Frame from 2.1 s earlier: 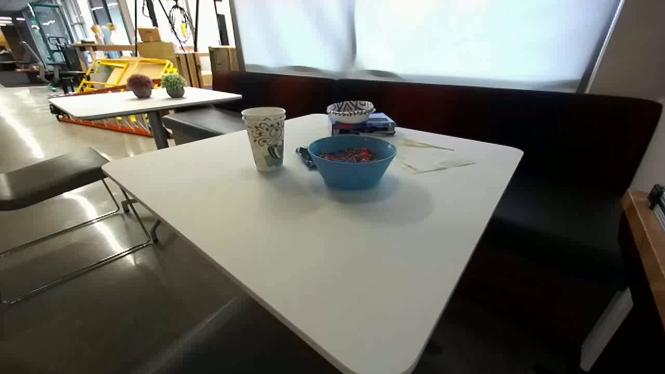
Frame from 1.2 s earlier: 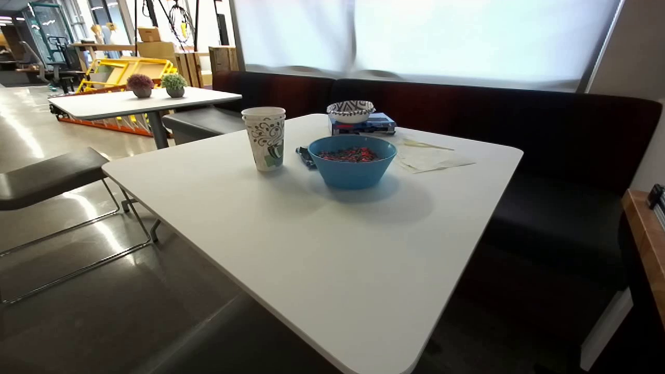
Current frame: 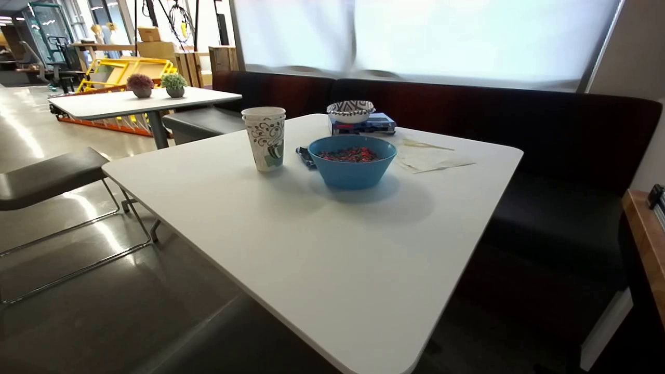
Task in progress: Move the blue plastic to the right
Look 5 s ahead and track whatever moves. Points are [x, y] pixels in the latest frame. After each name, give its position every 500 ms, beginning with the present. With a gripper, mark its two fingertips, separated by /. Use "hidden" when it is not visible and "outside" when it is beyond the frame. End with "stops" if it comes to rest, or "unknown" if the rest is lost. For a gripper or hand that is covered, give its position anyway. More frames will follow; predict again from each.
gripper: outside outside outside outside [358, 11]/outside [349, 59]/[318, 53] [350, 77]/[320, 76] [350, 76]/[320, 75] [344, 88]/[313, 88] [338, 112]/[307, 113] [333, 133]/[303, 134]

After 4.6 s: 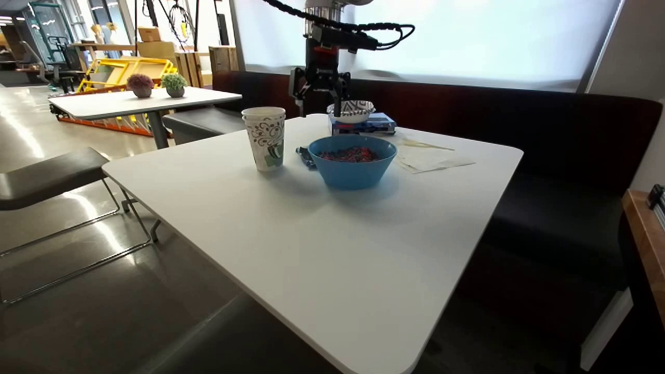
blue plastic wrapper: [309, 158] [309, 158] [308, 157] [307, 155] [315, 140] [325, 121] [336, 115] [355, 111] [407, 103] [432, 100] [436, 109]
gripper: [337, 117]/[306, 118] [332, 136]/[302, 137] [327, 147]/[301, 148] [316, 155]/[308, 156] [310, 146]/[310, 146] [326, 123]/[326, 123] [352, 113]/[351, 113] [363, 112]/[363, 112] [417, 100]/[416, 100] [442, 95]/[441, 95] [441, 107]/[441, 107]

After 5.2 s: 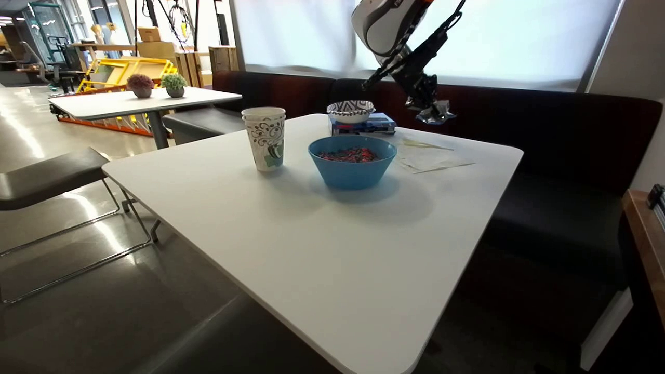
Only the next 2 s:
blue plastic wrapper: [435, 114] [427, 121] [418, 128] [416, 133] [417, 134]
gripper: [438, 112]/[438, 113] [434, 120]/[433, 121] [432, 107]/[427, 117] [424, 99]/[416, 112] [418, 94]/[397, 101]

